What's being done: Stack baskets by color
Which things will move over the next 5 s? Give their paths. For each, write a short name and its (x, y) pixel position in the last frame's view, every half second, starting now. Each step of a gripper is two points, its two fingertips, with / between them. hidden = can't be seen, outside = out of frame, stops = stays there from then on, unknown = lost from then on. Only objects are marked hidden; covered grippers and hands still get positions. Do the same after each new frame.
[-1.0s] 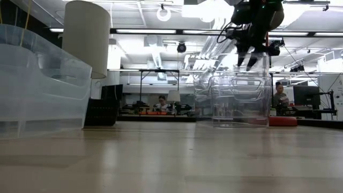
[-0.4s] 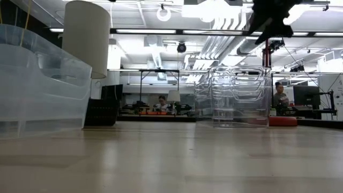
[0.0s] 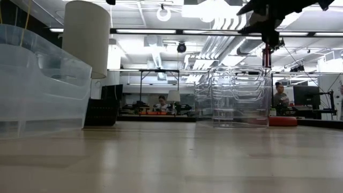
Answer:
stack of frosted white baskets: (39, 86) (39, 86) (39, 86) (44, 88) (50, 91) (52, 92) stops
black basket: (98, 113) (98, 113) (98, 113) (100, 113) (102, 113) (105, 113) (108, 113) stops
robot's left gripper: outside outside (42, 43)/(42, 43) (56, 94)/(56, 94) (83, 94)/(83, 94) (97, 82)/(97, 82) outside outside outside (89, 3)/(89, 3) (87, 30)/(87, 30)
robot's right gripper: (236, 17)/(238, 32) (231, 14)/(231, 16) (227, 21)/(227, 21) (226, 23)/(226, 23) (226, 24)/(226, 24) (226, 24)/(226, 24) (220, 6)/(220, 6) stops

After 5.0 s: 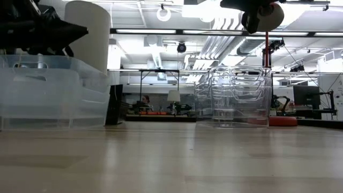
robot's left gripper: (87, 30)/(87, 30) (87, 38)/(87, 38) (87, 38)/(87, 38) (87, 38)/(87, 38) (87, 38)/(87, 38) (87, 38)/(87, 38) (86, 40)/(86, 40) (74, 32)/(74, 32) stops
robot's right gripper: (221, 4)/(221, 4) (231, 13)/(231, 13) (263, 16)/(263, 16) (280, 7)/(280, 7) (273, 30)/(273, 30) (269, 46)/(269, 46) stops

